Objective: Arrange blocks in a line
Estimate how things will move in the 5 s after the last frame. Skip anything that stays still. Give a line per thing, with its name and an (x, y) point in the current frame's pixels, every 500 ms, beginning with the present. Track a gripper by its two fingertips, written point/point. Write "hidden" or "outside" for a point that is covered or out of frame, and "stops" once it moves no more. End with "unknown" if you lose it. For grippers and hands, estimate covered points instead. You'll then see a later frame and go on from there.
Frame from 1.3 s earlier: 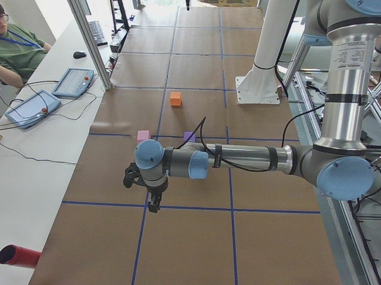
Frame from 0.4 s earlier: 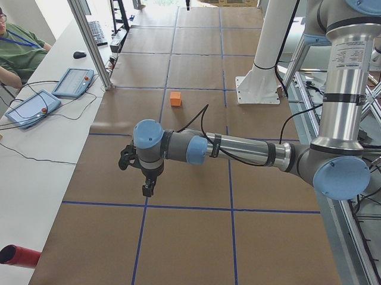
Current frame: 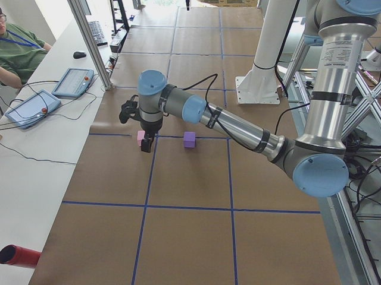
left gripper: (145, 152)/(148, 147) (155, 128)/(157, 123) (166, 104)/(167, 100) (173, 90)/(174, 86) (176, 97)/(176, 94) (175, 97)/(175, 94) (175, 99)/(175, 95) (176, 101)/(176, 96) (176, 102)/(176, 97) (176, 99)/(176, 94) (174, 97)/(174, 93)

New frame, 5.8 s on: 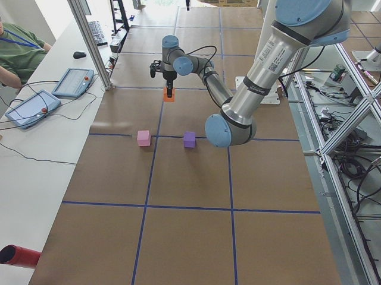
orange cube: (169, 94) (167, 116) (168, 126) (168, 133) (168, 135) (167, 137) stops
left gripper: (169, 97)/(170, 93) (167, 119)/(168, 114) (168, 129)/(169, 123) (169, 137)/(169, 131) (168, 138)/(169, 133) (167, 140)/(168, 134) (165, 142)/(166, 135) (160, 138)/(161, 132) (151, 131)/(152, 126) (148, 156)/(149, 151) (146, 181)/(149, 175)

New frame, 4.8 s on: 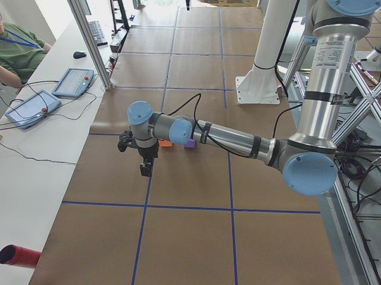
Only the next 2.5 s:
left gripper: (145, 176)/(148, 170) (148, 192)/(151, 186) (152, 209)/(154, 203) (153, 216)/(155, 210) stops

